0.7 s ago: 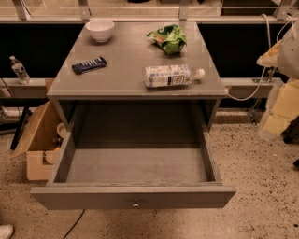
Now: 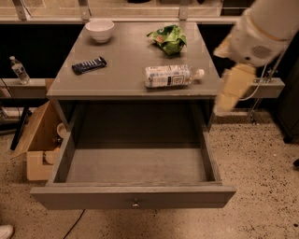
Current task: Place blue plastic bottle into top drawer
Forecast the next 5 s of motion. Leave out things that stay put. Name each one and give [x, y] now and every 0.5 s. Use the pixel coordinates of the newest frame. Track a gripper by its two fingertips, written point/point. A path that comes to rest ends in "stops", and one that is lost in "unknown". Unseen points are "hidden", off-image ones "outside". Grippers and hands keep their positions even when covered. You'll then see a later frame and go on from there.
clear plastic bottle with blue-white label: [172, 76] [172, 76] [172, 76] [172, 76] [172, 76] [174, 79] [180, 89] [179, 97] [178, 105] [162, 123] [138, 142]
robot gripper with yellow fingers: [220, 113]/[216, 54] [185, 103]/[183, 51] [151, 94]/[151, 48] [153, 95]/[154, 51] [160, 94]/[162, 57] [169, 95]/[170, 67] [177, 98]/[175, 80] [176, 107]/[174, 88] [175, 117]/[174, 95] [156, 133]/[157, 113] [130, 151]/[134, 134]

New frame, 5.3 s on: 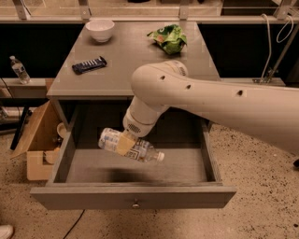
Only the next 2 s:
clear plastic bottle with blue-white label: [129, 146] [124, 150] [121, 153] [121, 153] [116, 155]
robot gripper with yellow fingers: [120, 154]/[125, 138] [114, 157]/[120, 142] [111, 159]/[117, 145] [116, 158]/[121, 142] [124, 156]/[130, 137]

